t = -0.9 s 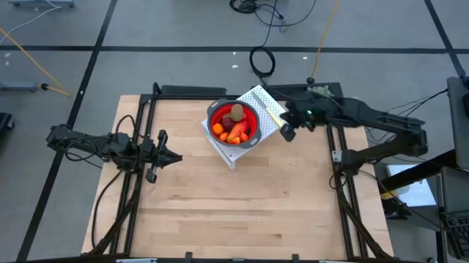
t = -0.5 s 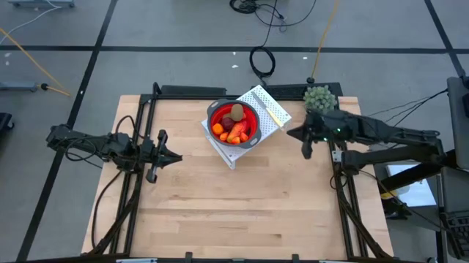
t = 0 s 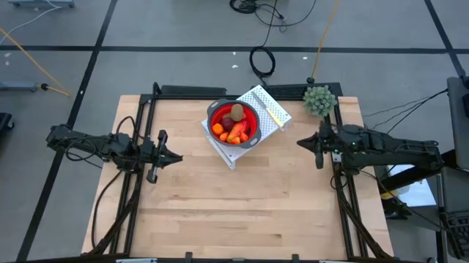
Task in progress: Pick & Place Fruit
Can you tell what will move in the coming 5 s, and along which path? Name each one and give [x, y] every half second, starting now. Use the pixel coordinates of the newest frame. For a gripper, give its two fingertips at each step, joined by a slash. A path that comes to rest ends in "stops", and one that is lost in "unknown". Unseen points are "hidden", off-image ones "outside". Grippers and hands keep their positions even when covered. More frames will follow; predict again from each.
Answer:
robot's left gripper: [184, 159]/[183, 160] [184, 161]/[184, 162] [182, 154]/[181, 156] [180, 155]/[180, 156] [173, 154]/[173, 155] [181, 160]/[181, 161] stops
robot's right gripper: [297, 143]/[297, 143] [296, 145]/[296, 145] [295, 146]/[295, 146] [298, 145]/[298, 145] [298, 146]/[298, 146] [297, 147]/[297, 147] [292, 153]/[292, 153] stops

